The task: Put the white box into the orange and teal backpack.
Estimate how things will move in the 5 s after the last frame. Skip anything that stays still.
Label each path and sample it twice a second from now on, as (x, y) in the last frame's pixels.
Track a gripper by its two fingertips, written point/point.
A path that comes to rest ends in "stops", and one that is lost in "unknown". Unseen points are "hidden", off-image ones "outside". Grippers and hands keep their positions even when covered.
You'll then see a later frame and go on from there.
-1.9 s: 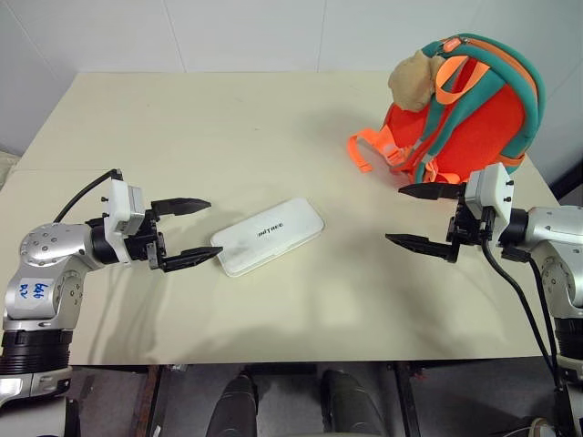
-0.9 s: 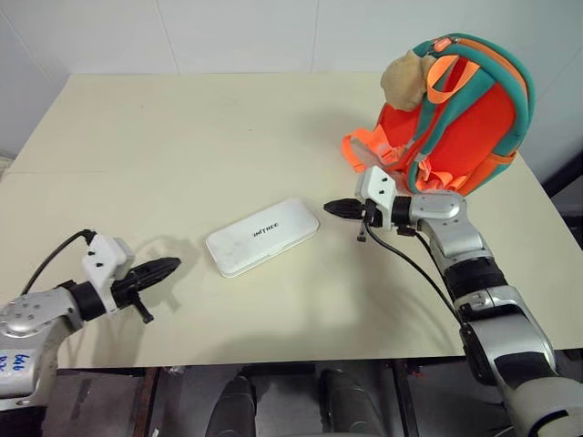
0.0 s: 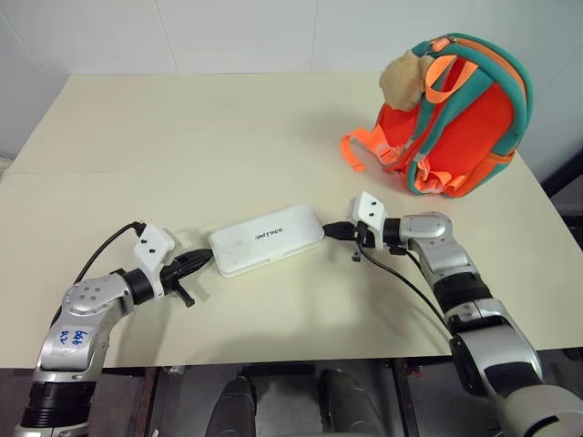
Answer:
white box: (267, 239) (296, 260) (299, 263) (300, 264) (300, 264) (302, 263) (300, 256) (303, 251) (269, 240) (261, 240) (249, 229)
orange and teal backpack: (461, 118) (461, 118) (461, 118) (461, 118) (461, 118) (461, 118) (461, 118) (461, 118) (461, 118) (457, 115) (432, 115)
tan plush zipper charm: (411, 82) (411, 82) (411, 82) (411, 82) (411, 82) (411, 82) (411, 82) (411, 82) (411, 82) (406, 80) (370, 89)
left gripper: (211, 251)/(213, 255) (237, 252)/(238, 257) (232, 261)/(237, 276) (235, 260)/(244, 277) (241, 257)/(252, 273) (251, 254)/(265, 269) (265, 256)/(276, 262) (263, 256)/(271, 258) (234, 253)/(240, 252) (228, 256)/(234, 255) (219, 247)/(225, 245)
right gripper: (322, 228)/(322, 230) (354, 270)/(354, 273) (365, 259)/(361, 275) (366, 261)/(357, 283) (364, 267)/(351, 292) (359, 264)/(344, 291) (357, 256)/(340, 284) (359, 255)/(342, 283) (414, 186)/(408, 194) (408, 132)/(404, 136) (365, 135)/(360, 133)

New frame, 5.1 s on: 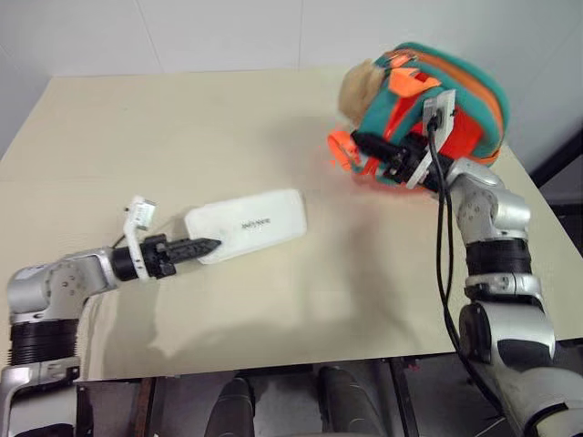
white box: (246, 226) (200, 202) (217, 168) (262, 150) hidden hidden hidden hidden hidden hidden hidden
orange and teal backpack: (426, 116) (373, 202) (375, 198) (373, 199) (376, 197) (380, 194) (376, 193) (373, 195) (369, 195) (365, 193) (345, 179)
tan plush zipper charm: (362, 92) (314, 208) (345, 210) (344, 215) (336, 206) (328, 198) (317, 197) (310, 198) (312, 198) (247, 144) (243, 222)
left gripper: (217, 244)/(222, 242) (170, 227)/(176, 225) (173, 206)/(184, 205) (200, 177)/(220, 193) (256, 176)/(267, 193) (312, 176)/(315, 194) (321, 167)/(318, 198) (277, 155)/(268, 208) (308, 167)/(310, 222) (240, 127)/(243, 150) (236, 211)/(239, 227)
right gripper: (355, 137)/(351, 135) (356, 259)/(350, 269) (372, 245)/(367, 252) (365, 249)/(360, 255) (358, 246)/(352, 251) (350, 243)/(344, 248) (344, 243)/(337, 248) (340, 243)/(333, 248) (336, 243)/(331, 249) (332, 244)/(328, 250) (332, 221)/(327, 228)

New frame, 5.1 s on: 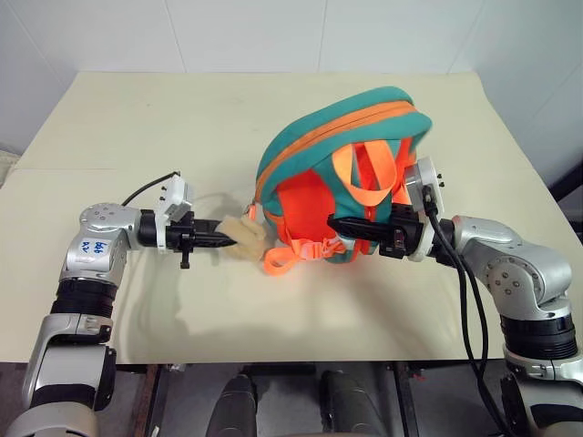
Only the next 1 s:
orange and teal backpack: (341, 176) (359, 179) (356, 179)
tan plush zipper charm: (242, 238) (256, 208) (248, 196)
left gripper: (235, 228)/(239, 242) (248, 197)/(254, 215) (202, 189)/(213, 230)
right gripper: (332, 217)/(327, 223) (332, 220)/(329, 232) (404, 218)/(392, 257)

